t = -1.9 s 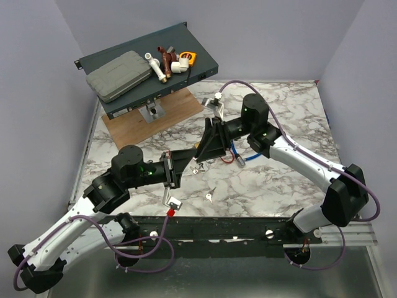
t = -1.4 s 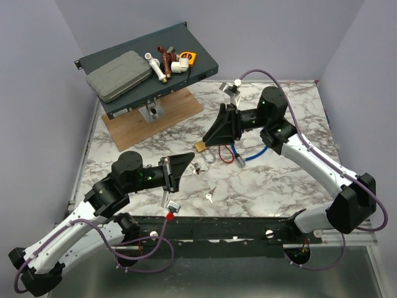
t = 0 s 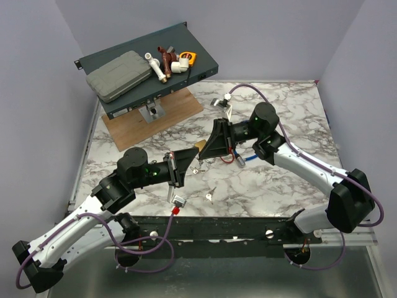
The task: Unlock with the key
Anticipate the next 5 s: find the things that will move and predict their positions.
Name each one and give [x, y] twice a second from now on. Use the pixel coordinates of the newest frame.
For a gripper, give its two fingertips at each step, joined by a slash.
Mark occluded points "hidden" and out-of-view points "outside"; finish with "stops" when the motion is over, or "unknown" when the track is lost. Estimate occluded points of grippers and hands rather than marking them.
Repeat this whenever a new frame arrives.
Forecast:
small dark keys on a ring: [200, 161] [201, 163] [204, 161] [218, 150] [240, 134] [252, 125] [255, 120] [257, 117] [258, 116] stops
robot's left gripper: [199, 150]/[199, 150] [199, 148]/[199, 148] [200, 137]/[192, 145] [196, 136]/[188, 158] [219, 140]/[208, 159] [230, 150]/[219, 162] [227, 158]/[222, 164] [225, 162]/[222, 166] [223, 161]/[223, 162] [227, 148]/[227, 148] [232, 149]/[225, 162]
robot's right gripper: [200, 157]/[199, 156] [198, 157]/[198, 157] [200, 160]/[200, 160] [219, 146]/[219, 146] [245, 127]/[245, 127] [255, 119]/[255, 119] [257, 116]/[257, 116] [259, 113]/[259, 113] stops

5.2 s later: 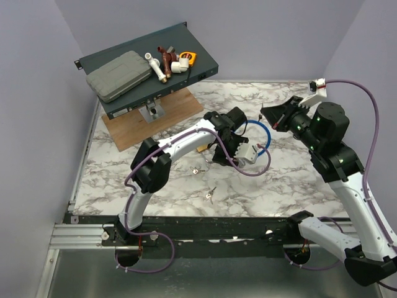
red cable padlock: hidden hidden hidden hidden hidden hidden [214, 176] [202, 184] [186, 191] [175, 188] [169, 185]
small dark keys on a ring: [261, 114] [264, 111] [264, 110] [266, 109] [267, 109] [268, 109] [268, 109] [261, 112] [253, 117] [249, 121] [246, 126]
robot's left gripper: [231, 152]/[224, 166] [228, 153]/[225, 166] [226, 158]/[225, 163] [226, 166]/[225, 169] [224, 171]/[222, 176] [224, 172]/[223, 173] [217, 162]/[217, 163] [197, 178]/[197, 179] [181, 177]/[181, 177] [163, 173]/[164, 174] [154, 167]/[163, 181]
robot's right gripper: [263, 108]/[263, 108] [267, 103]/[267, 103] [268, 102]/[268, 102] [269, 102]/[269, 102] [271, 103]/[271, 103] [271, 102]/[271, 102] [274, 100]/[274, 100] [263, 108]/[263, 108] [255, 113]/[255, 113] [251, 116]/[251, 116] [248, 122]/[248, 122]

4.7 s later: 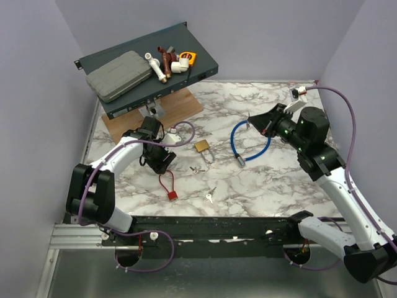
red cable padlock: [169, 186] [169, 185] [169, 185] hidden hidden hidden hidden hidden hidden hidden [183, 154]
small dark keys on a ring: [247, 122] [244, 129] [243, 132] [243, 132] [245, 131] [246, 130] [247, 129] [248, 128] [248, 128] [245, 127] [232, 134]
robot's left gripper: [158, 164]/[165, 173] [154, 164]/[158, 184] [175, 175]/[163, 193] [184, 174]/[167, 189] [188, 127]/[180, 153] [179, 177]/[168, 198] [179, 187]/[165, 201] [178, 189]/[165, 197] [178, 192]/[166, 197] [177, 192]/[172, 196] [191, 159]/[187, 166]
robot's right gripper: [250, 117]/[250, 117] [246, 125]/[246, 125] [245, 128]/[245, 128] [244, 127]/[244, 127] [246, 125]/[246, 125] [248, 125]/[248, 125] [248, 125]/[248, 125] [250, 123]/[250, 123] [250, 123]/[250, 123] [250, 122]/[250, 122] [232, 130]/[232, 130]

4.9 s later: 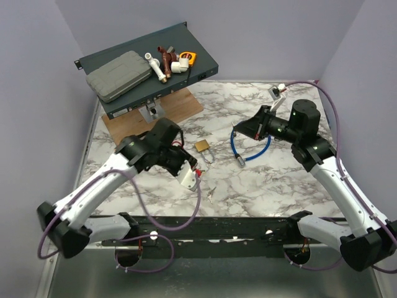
red cable padlock: [182, 155] [185, 151] [185, 144] [181, 139] [179, 142] [178, 145] stops
small dark keys on a ring: [234, 131] [226, 143] [216, 154] [207, 162] [203, 164] [200, 165] [199, 164] stops
robot's left gripper: [192, 161]/[188, 168] [193, 158]/[190, 165] [193, 144]/[190, 151] [188, 141]/[186, 147] [186, 148]/[185, 154] [187, 150]/[185, 156] stops
robot's right gripper: [235, 127]/[235, 127] [227, 140]/[227, 140] [221, 147]/[221, 147] [207, 160]/[207, 159] [199, 163]/[199, 163] [197, 162]/[197, 162] stops

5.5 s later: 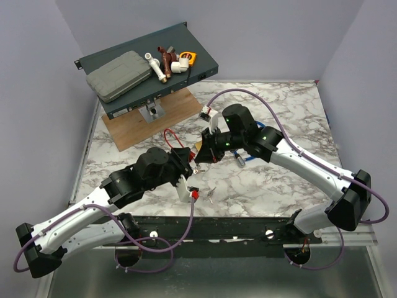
red cable padlock: [180, 145] [182, 145] [184, 144] [183, 144] [182, 142] hidden hidden hidden [192, 165] [190, 164] [189, 162]
small dark keys on a ring: [197, 163] [199, 162] [203, 161] [202, 159] hidden hidden hidden hidden hidden hidden [209, 161]
robot's left gripper: [190, 151]/[187, 157] [189, 151]/[186, 157] [194, 148]/[192, 154] [193, 148]/[192, 154] [193, 143]/[193, 150] [197, 135]/[197, 161] [195, 144]/[196, 173] [197, 155]/[196, 174] [198, 160]/[197, 170] [195, 158]/[197, 167] [197, 162]/[198, 170]
robot's right gripper: [195, 160]/[195, 160] [192, 158]/[193, 157] [193, 152]/[201, 144] [192, 152]/[198, 146] [188, 152]/[193, 147] [191, 151]/[193, 149] [198, 160]/[200, 157] [199, 165]/[200, 161] [196, 168]/[197, 162] [208, 155]/[211, 146] [215, 156]/[216, 151]

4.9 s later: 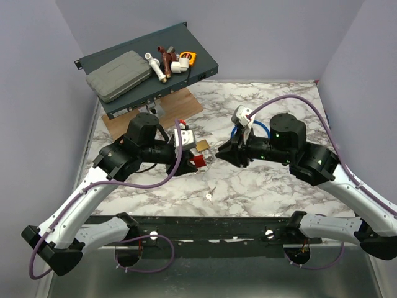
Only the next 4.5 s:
red cable padlock: [189, 161] [189, 163] [189, 164] [188, 165] [188, 166] [188, 165] [189, 166] [199, 181] [235, 195] [283, 205]
small dark keys on a ring: [209, 160] [208, 163] [208, 165] [208, 166] [208, 168] [207, 167] [207, 167] [204, 174] [229, 193] [270, 217]
robot's left gripper: [197, 160]/[199, 169] [197, 162]/[198, 171] [197, 164]/[198, 172] [197, 166]/[197, 174] [197, 165]/[198, 174] [197, 165]/[198, 174] [197, 166]/[198, 174] [207, 154]/[207, 162] [208, 160]/[208, 161] [199, 164]/[199, 166]
robot's right gripper: [215, 154]/[218, 149] [211, 165]/[212, 159] [210, 165]/[211, 159] [211, 165]/[211, 157] [210, 165]/[210, 164] [208, 164]/[208, 164] [207, 162]/[207, 162] [201, 174]/[201, 174] [201, 168]/[201, 168] [215, 149]/[227, 143]

